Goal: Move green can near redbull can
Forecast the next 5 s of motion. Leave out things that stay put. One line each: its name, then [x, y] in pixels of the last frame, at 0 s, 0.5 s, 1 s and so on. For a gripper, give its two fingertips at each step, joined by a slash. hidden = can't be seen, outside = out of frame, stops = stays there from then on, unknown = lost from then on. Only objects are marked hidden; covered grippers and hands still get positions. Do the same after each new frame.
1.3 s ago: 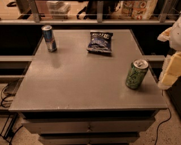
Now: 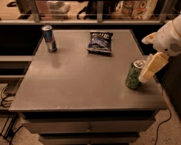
green soda can: [137, 74] [136, 71] [136, 68] [134, 63] [128, 53] [124, 44] [112, 41] [96, 41] [81, 38] [73, 36] [67, 36]
robot gripper: [142, 80]/[143, 41] [138, 75]/[139, 46] [134, 70]/[134, 51] [130, 65]/[130, 52] [124, 55]/[124, 41] [120, 46]/[120, 32] [108, 43]/[109, 29] [93, 42]/[93, 29] [78, 39]/[78, 27] [69, 37]/[69, 25] [63, 37]/[63, 25]

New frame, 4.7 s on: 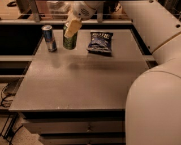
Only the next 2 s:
green soda can: [70, 36] [65, 37] [61, 38] stops
robot gripper: [66, 36]/[66, 24] [62, 37]/[61, 26] [58, 39]/[58, 27] [57, 40]/[58, 29] [57, 40]/[57, 29]

